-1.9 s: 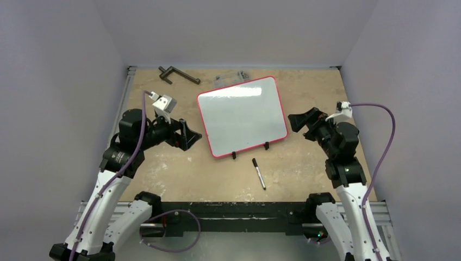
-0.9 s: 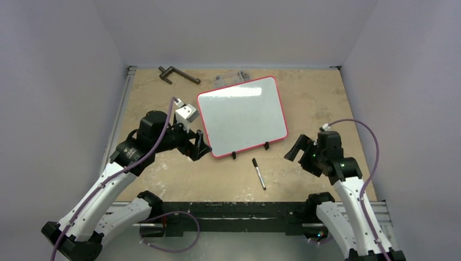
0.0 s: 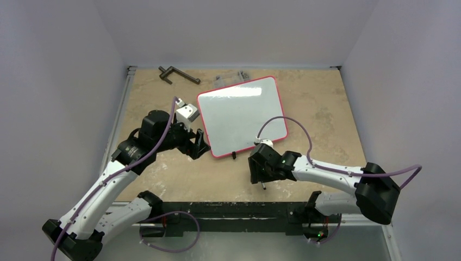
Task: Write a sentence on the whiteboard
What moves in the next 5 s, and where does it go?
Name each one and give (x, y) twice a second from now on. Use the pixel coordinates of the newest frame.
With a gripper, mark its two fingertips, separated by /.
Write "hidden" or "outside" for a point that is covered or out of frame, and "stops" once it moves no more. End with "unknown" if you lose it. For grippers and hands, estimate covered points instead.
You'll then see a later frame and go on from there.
white marker pen: (259, 175) (258, 175) (254, 170) (247, 159) (240, 149) (237, 151) (235, 151) (232, 142) (229, 133) (225, 123) (226, 112)
black marker cap: hidden hidden (248, 152) (240, 145) (232, 136) (226, 139) (224, 141) (219, 134) (214, 127) (206, 118) (206, 109)
robot's left gripper: (196, 135)/(210, 147) (196, 136)/(210, 148) (197, 137)/(211, 149) (207, 142)/(217, 154) (219, 142)/(224, 150) (221, 137)/(226, 143) (223, 141)/(226, 143) (224, 142)/(225, 143) (222, 134)/(223, 135) (207, 117)/(208, 119) (198, 111)/(199, 113)
robot's right gripper: (252, 180)/(264, 177) (258, 180)/(262, 179) (258, 176)/(259, 176) (248, 164)/(249, 164) (243, 154)/(244, 153) (240, 155)/(241, 154) (238, 154)/(239, 153) (237, 154)/(237, 153) (230, 148)/(245, 129) (237, 110)/(247, 99) (231, 109)/(230, 99)

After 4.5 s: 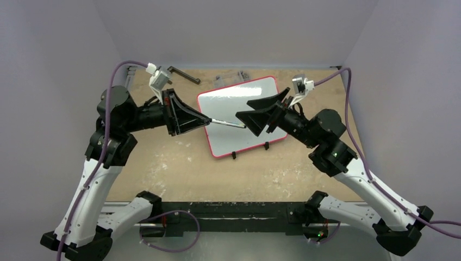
white marker pen: (225, 123) (226, 113) (226, 103) (228, 98) (229, 98) (229, 99) (230, 99) (229, 101) (228, 110) (234, 113) (237, 117)
black marker cap: (206, 119) (206, 110) (205, 101) (208, 96) (208, 96) (209, 97) (210, 97) (209, 99) (208, 107) (202, 108) (189, 105)
robot's left gripper: (208, 118)/(208, 120) (198, 111)/(199, 113) (201, 101)/(201, 103) (210, 94)/(210, 96) (210, 94)/(210, 96) (211, 96)/(211, 97) (211, 96)/(211, 98) (211, 97)/(211, 98) (210, 108)/(211, 109) (203, 106)/(204, 108) (189, 103)/(190, 103)
robot's right gripper: (237, 112)/(248, 101) (231, 109)/(230, 99) (234, 110)/(230, 99) (228, 104)/(226, 97) (225, 102)/(225, 98) (224, 102)/(223, 98) (223, 101)/(223, 99) (222, 100)/(222, 99) (224, 111)/(224, 110) (236, 113)/(236, 112) (239, 117)/(239, 116)

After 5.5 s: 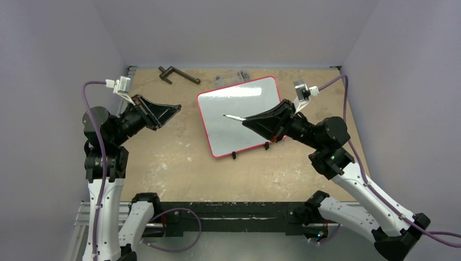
white marker pen: (242, 120) (248, 123) (251, 129) (252, 130) (254, 133) (255, 136) (256, 139) (259, 142) stops
black marker cap: (176, 107) (167, 128) (172, 152) (176, 158) (179, 162) stops
robot's left gripper: (177, 106)/(178, 106) (167, 129)/(169, 128) (172, 153)/(173, 152) (174, 160)/(177, 156) (168, 156)/(176, 148) (162, 116)/(173, 110) (181, 89)/(191, 87) (197, 83)/(203, 83) (206, 92)/(210, 91) (215, 95)/(217, 95) (221, 100)/(221, 100)
robot's right gripper: (244, 120)/(244, 119) (249, 124)/(249, 123) (251, 129)/(252, 128) (252, 131)/(253, 130) (253, 134)/(254, 133) (253, 135)/(254, 134) (254, 138)/(255, 137) (257, 141)/(258, 140) stops

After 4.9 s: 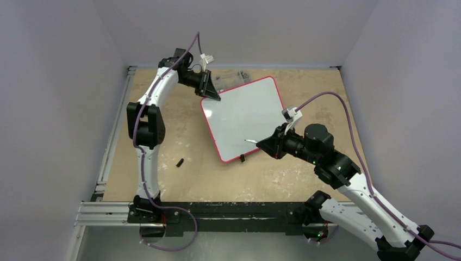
white marker pen: (259, 143) (257, 142) (247, 136) (237, 127) (233, 124) (233, 123) (229, 124) (232, 130) (235, 132) (237, 130) (240, 126)
red-framed whiteboard: (246, 119) (248, 123) stops
robot's left gripper: (220, 99)/(221, 99) (222, 108)/(222, 108) (223, 111)/(223, 111) stops
robot's right gripper: (258, 142)/(259, 142) (256, 142)/(257, 141) (245, 137)/(247, 137) (234, 125)/(235, 124) (230, 124)/(231, 123) (230, 122)/(232, 121) (227, 122)/(228, 121) (228, 130)/(229, 129) (233, 131)/(235, 130) (235, 129)/(236, 128) (238, 124)/(239, 124)

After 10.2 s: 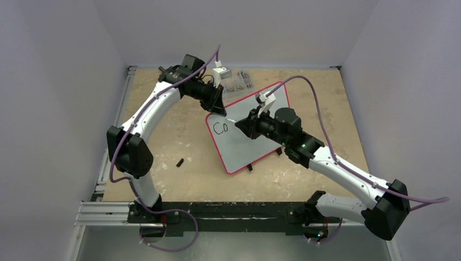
white marker pen: (239, 123) (241, 125) (242, 128) (245, 131) (246, 130) (248, 129) (248, 126) (248, 123) (249, 123) (251, 129) (251, 130)
robot's right gripper: (237, 122)/(238, 122) (238, 124)/(240, 123) (240, 129)/(242, 128) (243, 127)/(244, 127) (241, 121)/(243, 120) (245, 128)/(246, 127) (248, 127)/(249, 126) (246, 121)/(248, 120) (246, 119)/(248, 119) (249, 128)/(250, 128) (248, 127)/(250, 126)

